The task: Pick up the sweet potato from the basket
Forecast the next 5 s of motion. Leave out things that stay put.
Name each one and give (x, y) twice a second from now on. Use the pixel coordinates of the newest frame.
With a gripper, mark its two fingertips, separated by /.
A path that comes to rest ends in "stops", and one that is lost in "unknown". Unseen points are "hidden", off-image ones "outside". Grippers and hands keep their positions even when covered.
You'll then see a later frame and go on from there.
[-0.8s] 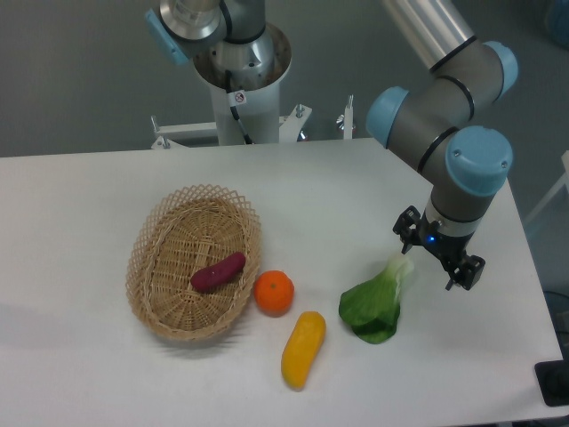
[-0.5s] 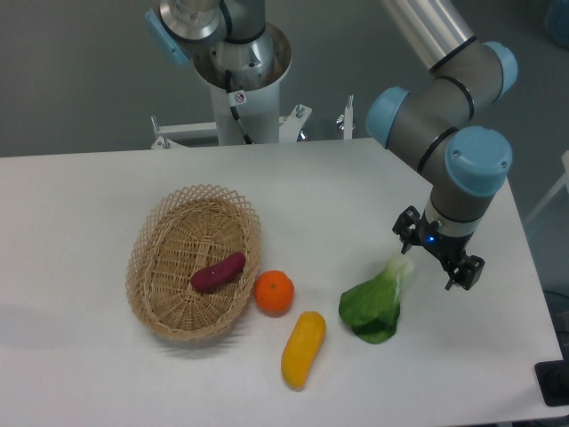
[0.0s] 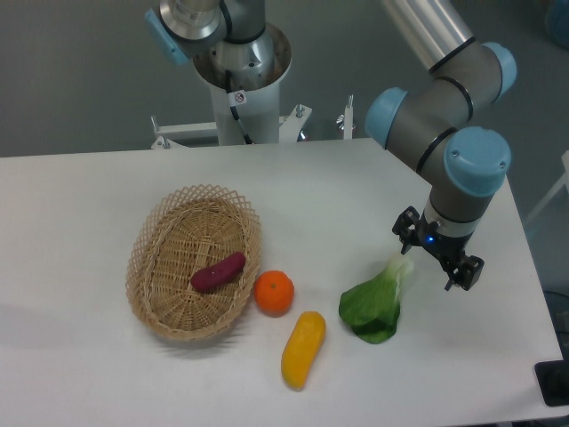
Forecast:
purple sweet potato: (218, 271) (218, 271) (218, 271) (218, 271) (218, 271) (218, 271) (218, 271) (218, 271) (218, 271) (220, 273) (242, 280)
gripper: (449, 286)/(408, 253) (447, 287)/(406, 254) (443, 291)/(401, 261) (412, 309)/(368, 280) (364, 327)/(320, 295) (295, 313)/(259, 277) (225, 291)/(199, 252) (213, 296)/(190, 257) (208, 290)/(197, 271) (203, 284)/(202, 282) (228, 294)/(226, 291)

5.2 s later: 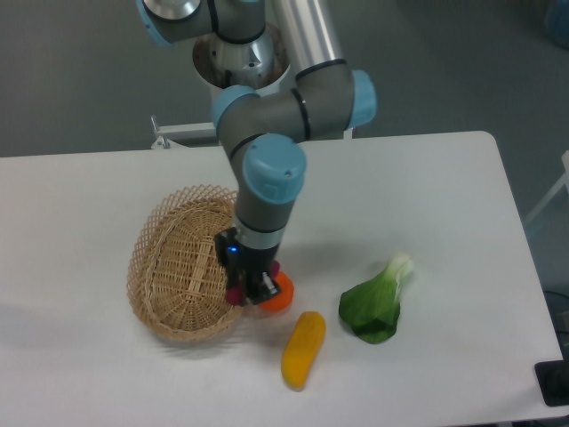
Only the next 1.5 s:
purple sweet potato: (252, 282) (312, 286) (354, 283) (372, 279)
gripper: (237, 296)/(235, 292) (301, 297)/(298, 294) (351, 296)/(346, 292) (369, 292)/(364, 289)

